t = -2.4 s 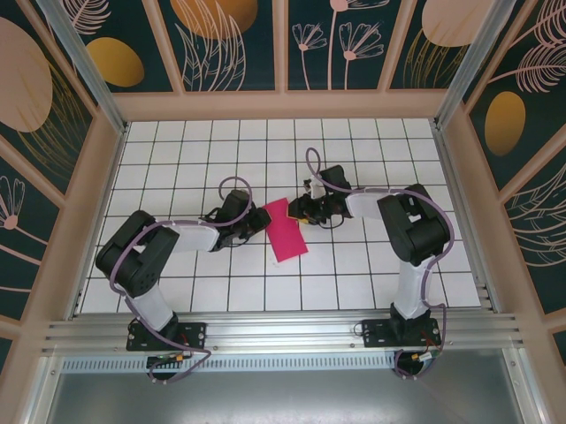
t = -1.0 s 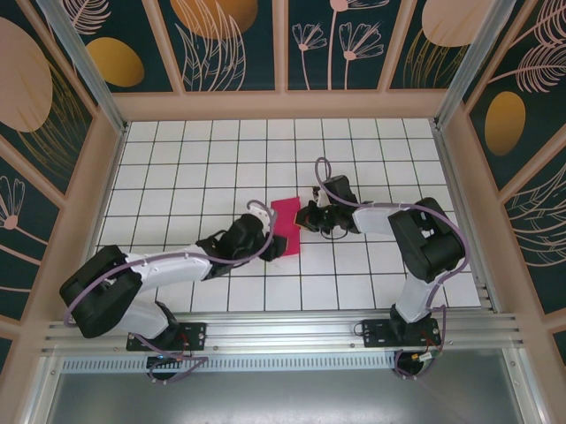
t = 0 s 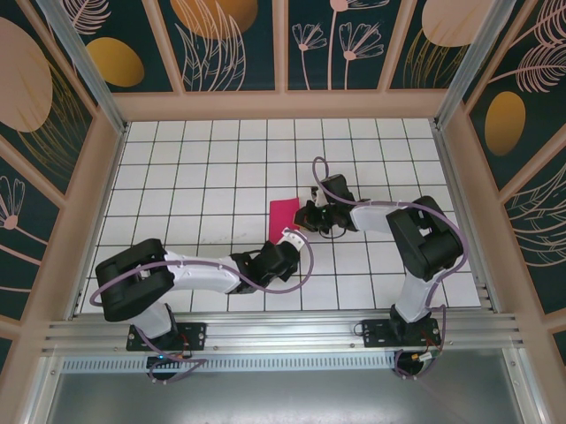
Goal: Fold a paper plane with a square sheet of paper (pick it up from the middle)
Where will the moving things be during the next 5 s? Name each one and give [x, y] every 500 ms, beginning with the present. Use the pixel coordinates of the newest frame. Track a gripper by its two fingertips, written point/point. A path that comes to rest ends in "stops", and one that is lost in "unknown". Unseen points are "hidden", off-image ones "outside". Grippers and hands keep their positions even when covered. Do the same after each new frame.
robot's right gripper: [294, 222]/[295, 223] [294, 223]/[295, 223] [293, 221]/[295, 222] [294, 223]/[296, 223] [298, 219]/[305, 223] [292, 202]/[295, 203] [289, 221]/[292, 222] stops

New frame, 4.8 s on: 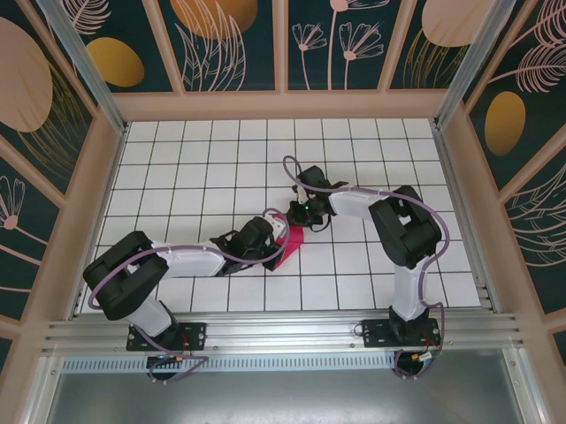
robot's right gripper: [290, 223]/[292, 223] [290, 223]/[292, 223] [289, 223]/[292, 223] [289, 223]/[292, 223] [289, 223]/[292, 223] [289, 223]/[292, 223] [287, 221]/[292, 222] [296, 228]/[297, 228] [290, 245]/[290, 245] [291, 244]/[292, 244] [297, 240]/[297, 240]

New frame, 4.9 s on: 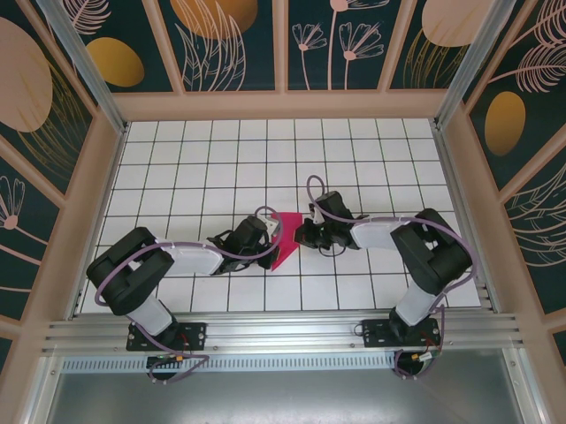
robot's right gripper: [295, 239]/[296, 239] [298, 238]/[299, 239] [301, 237]/[301, 237] [298, 234]/[298, 234] [286, 247]/[287, 247] [290, 248]/[290, 248] [287, 249]/[288, 249] [286, 252]/[287, 252] [284, 257]/[285, 257] stops

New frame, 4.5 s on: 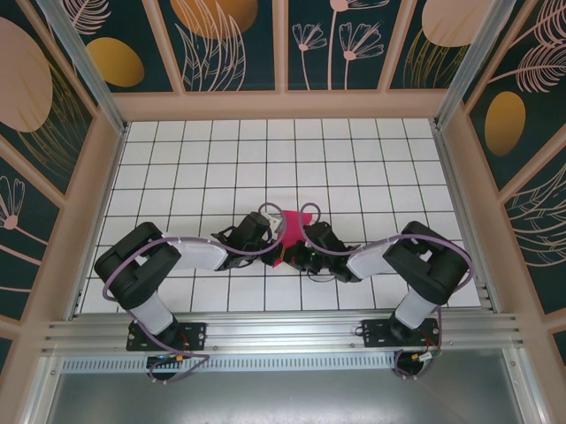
robot's left gripper: [280, 249]/[281, 249] [280, 248]/[280, 248] [280, 248]/[280, 248] [280, 247]/[280, 247] [282, 247]/[282, 247] [282, 247]/[282, 247] [281, 246]/[282, 246] [281, 245]/[281, 245] [281, 240]/[286, 242] [276, 233]/[284, 235] [290, 239]/[291, 239]
robot's right gripper: [283, 257]/[284, 257] [283, 255]/[283, 255] [282, 257]/[282, 257] [283, 259]/[283, 259] [280, 259]/[281, 259] [281, 261]/[281, 261] [278, 261]/[279, 261] [278, 262]/[278, 262] [297, 232]/[298, 232] [292, 235]/[292, 236] [293, 237]/[294, 237]

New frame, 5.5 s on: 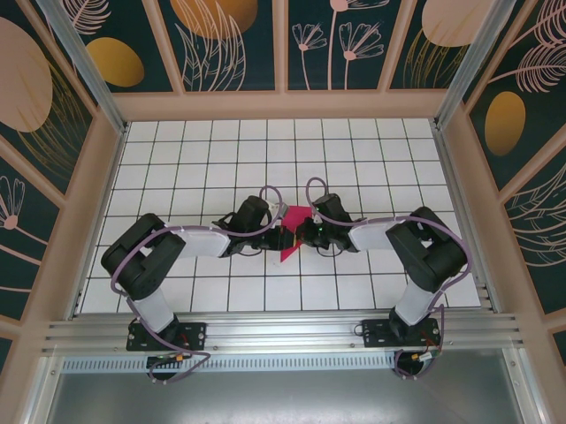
robot's left gripper: [294, 242]/[295, 242] [289, 253]/[290, 253] [288, 256]/[288, 256] [283, 261]/[283, 261] [280, 264]/[280, 265] [276, 266]/[277, 266] [285, 249]/[286, 249] stops
robot's right gripper: [295, 236]/[296, 236] [294, 237]/[295, 237] [295, 237]/[295, 237] [294, 237]/[295, 238] [294, 237]/[295, 238] [294, 237]/[295, 238] [294, 237]/[295, 237] [295, 231]/[296, 231] [295, 244]/[295, 244] [303, 237]/[303, 238] [312, 226]/[313, 226]

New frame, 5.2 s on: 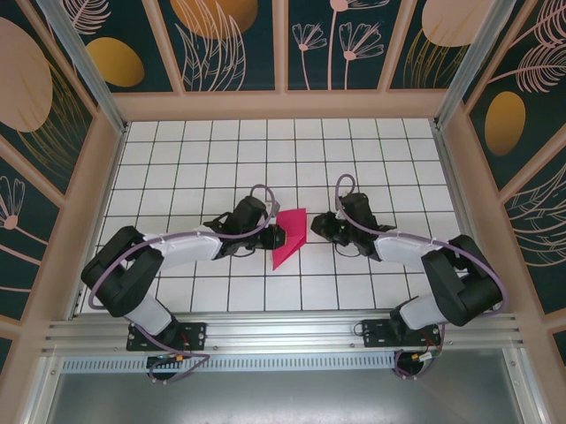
robot's left gripper: [283, 238]/[284, 238] [279, 234]/[280, 234] [276, 240]/[278, 240] [275, 245]/[278, 245] [275, 247]/[277, 247] [277, 247]/[278, 247] [275, 246]/[280, 246] [268, 246]/[276, 247] [268, 251]/[278, 254] stops
robot's right gripper: [312, 225]/[316, 227] [300, 237]/[308, 242] [291, 236]/[298, 239] [291, 238]/[297, 241] [291, 237]/[298, 240] [289, 233]/[296, 235] [291, 236]/[293, 237] [290, 239]/[290, 239] [287, 238]/[288, 238] stops

